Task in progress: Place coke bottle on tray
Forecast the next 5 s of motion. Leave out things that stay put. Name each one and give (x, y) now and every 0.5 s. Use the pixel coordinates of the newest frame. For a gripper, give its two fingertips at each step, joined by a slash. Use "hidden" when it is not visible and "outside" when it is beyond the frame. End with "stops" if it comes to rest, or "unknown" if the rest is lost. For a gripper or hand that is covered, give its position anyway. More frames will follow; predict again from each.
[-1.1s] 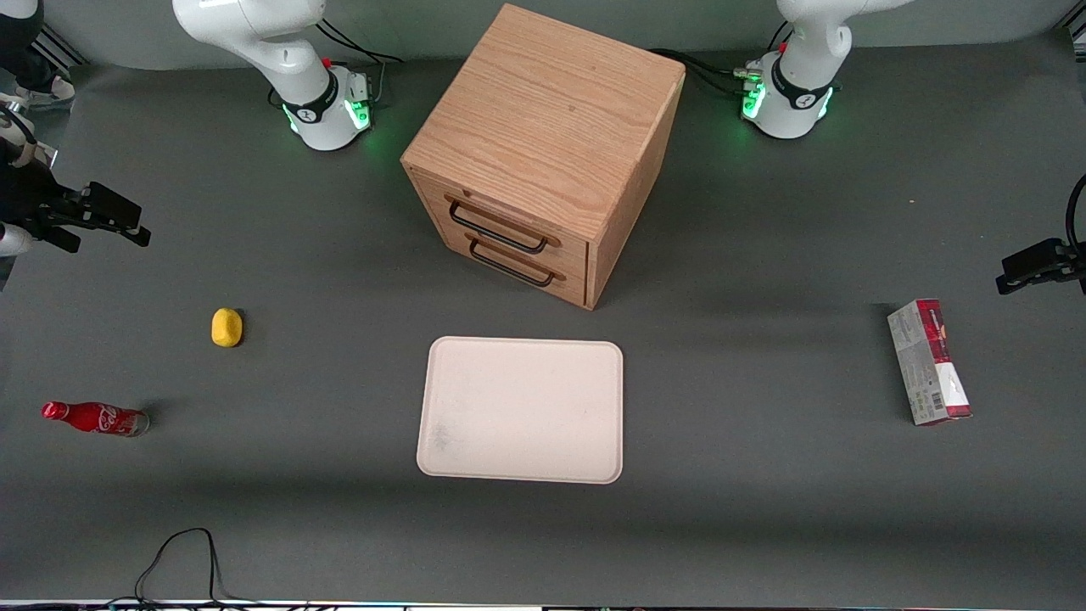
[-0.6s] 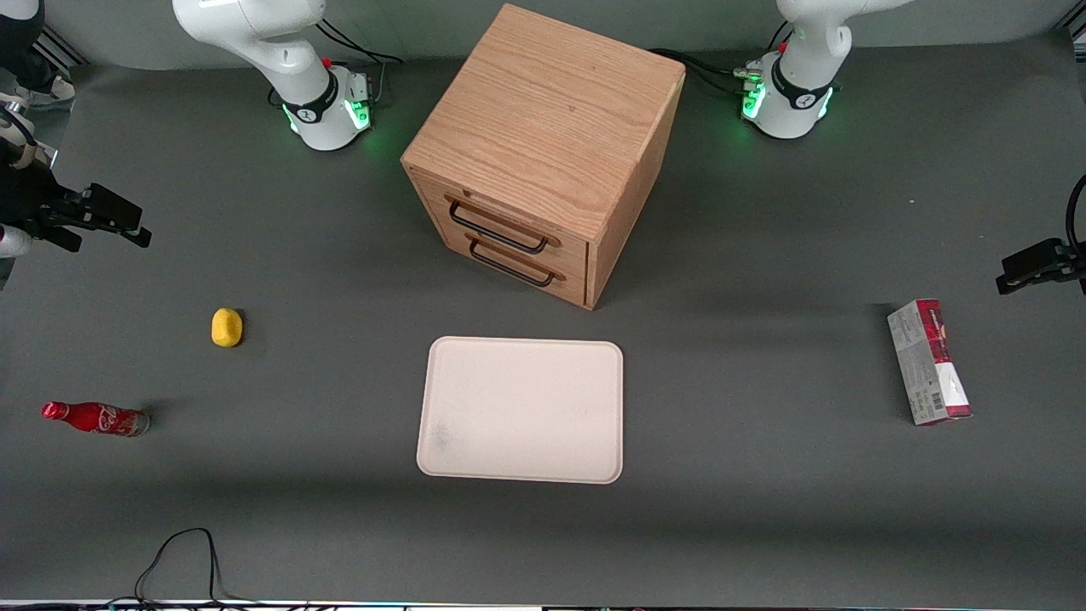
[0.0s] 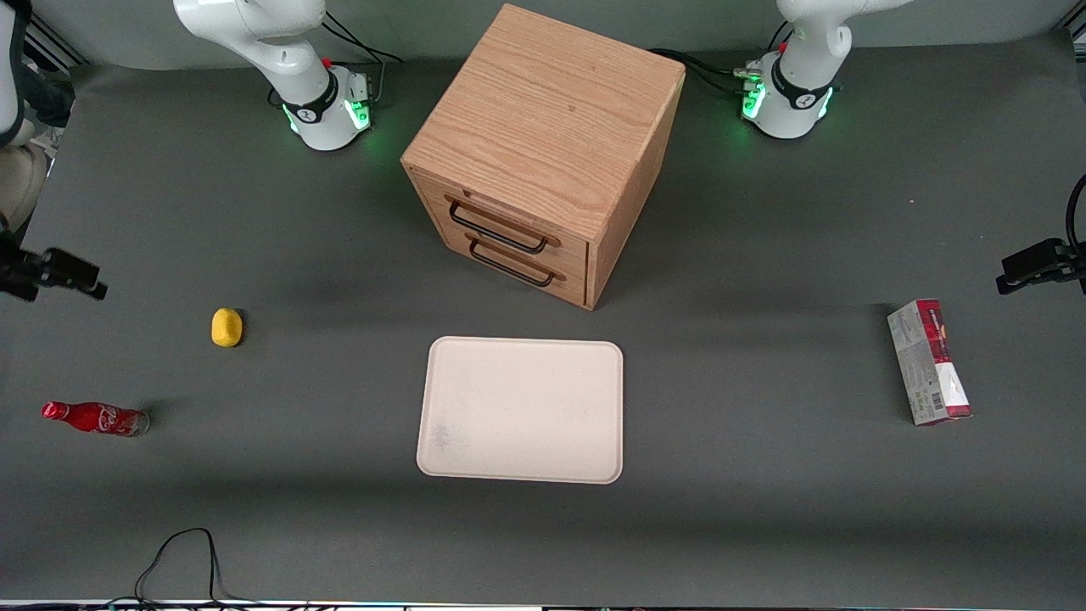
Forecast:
red coke bottle: (102, 417) (102, 417) (102, 417) (102, 417) (101, 418) (101, 420) (97, 404) (194, 376) (297, 383) (362, 409) (428, 435)
gripper: (40, 295)/(103, 294) outside/(64, 357) (24, 413)/(82, 405) (50, 420)/(102, 411) (65, 419)/(86, 416) (66, 422)/(87, 418) (47, 407)/(70, 406) (130, 373)/(156, 374) (305, 374)/(329, 375) (404, 424)/(425, 424) (416, 436)/(436, 436)

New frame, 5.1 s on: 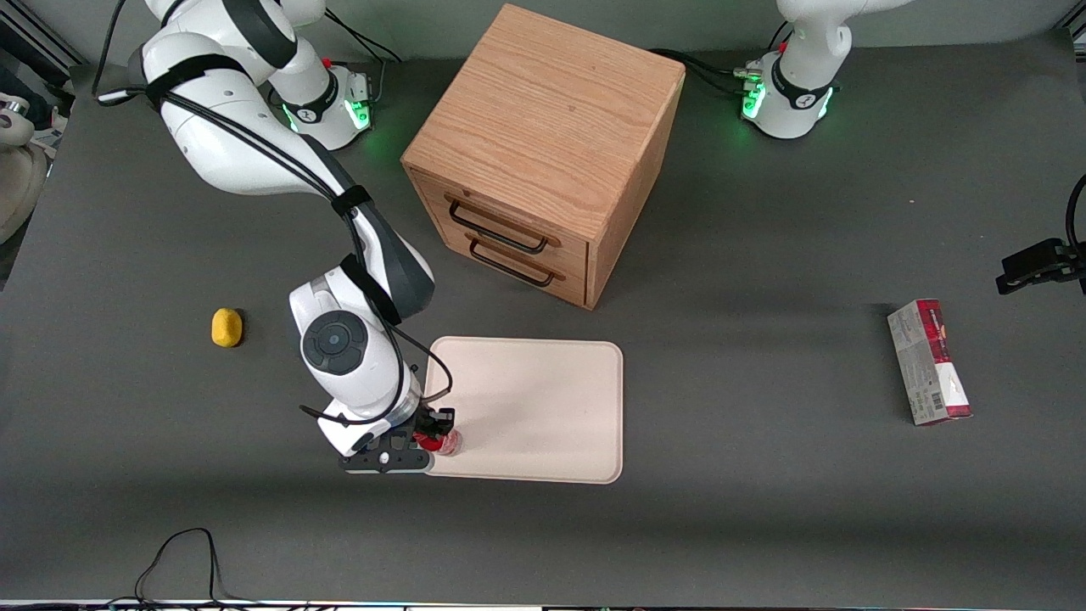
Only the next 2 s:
gripper: (416, 436)/(436, 436) (396, 437)/(448, 436) (327, 405)/(386, 400) (175, 320)/(240, 315) (103, 253)/(164, 249)

